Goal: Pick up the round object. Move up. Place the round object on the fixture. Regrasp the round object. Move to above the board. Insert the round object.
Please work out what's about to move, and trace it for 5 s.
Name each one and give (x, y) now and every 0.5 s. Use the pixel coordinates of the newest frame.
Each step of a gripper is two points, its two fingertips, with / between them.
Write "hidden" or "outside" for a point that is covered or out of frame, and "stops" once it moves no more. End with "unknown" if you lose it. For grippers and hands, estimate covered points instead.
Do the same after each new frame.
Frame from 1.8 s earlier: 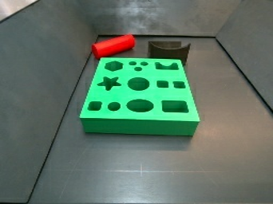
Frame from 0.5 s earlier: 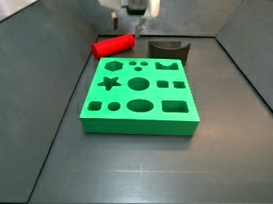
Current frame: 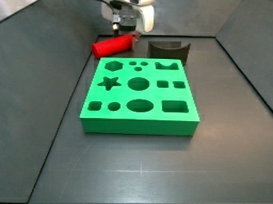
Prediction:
red cylinder: (113, 46) (113, 46) (113, 46) (114, 46) (113, 35) (112, 25) (111, 13) (114, 6) (123, 6) (139, 9) (155, 11)
gripper: (134, 48)/(118, 41) (133, 50)/(118, 42) (128, 47)/(122, 44) (129, 47)/(122, 44) (128, 41)/(121, 38) (129, 29)/(121, 27) (128, 14)/(121, 12) outside (141, 5)/(130, 4) (153, 9)/(141, 8) (163, 9)/(151, 8)

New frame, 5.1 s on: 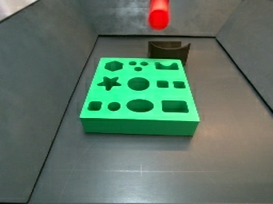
red cylinder: (159, 12) (172, 1) (173, 0) (172, 13) (171, 26) (171, 38) stops
gripper: (167, 7)/(154, 6) (176, 3)/(163, 3) (177, 3)/(165, 3) (175, 21)/(163, 20) (173, 42)/(162, 42) (174, 49)/(163, 49) (182, 44)/(158, 44) (186, 24)/(160, 24) (193, 10)/(164, 8) outside outside

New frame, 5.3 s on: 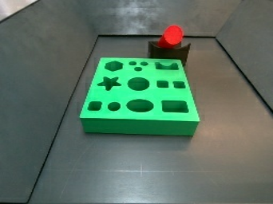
red cylinder: (169, 39) (169, 39) (169, 39) (169, 39) (169, 39) (169, 39) (170, 38) (170, 34) (170, 18) (168, 0) (160, 0)
gripper: outside outside outside outside outside (191, 14)/(161, 13) (188, 34)/(160, 35) (180, 36)/(167, 36) (180, 17)/(167, 16) outside outside

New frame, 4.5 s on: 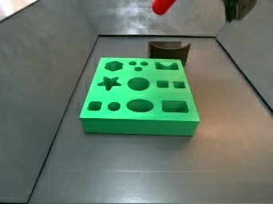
red cylinder: (168, 0) (160, 0) (152, 0) (144, 0) (134, 0) (132, 0) (130, 10) (128, 28) (128, 43) (135, 48) (140, 54)
gripper: outside outside outside outside outside outside outside (138, 10)/(116, 9) (142, 24)/(122, 23) (152, 32)/(132, 32) (153, 35)/(134, 35)

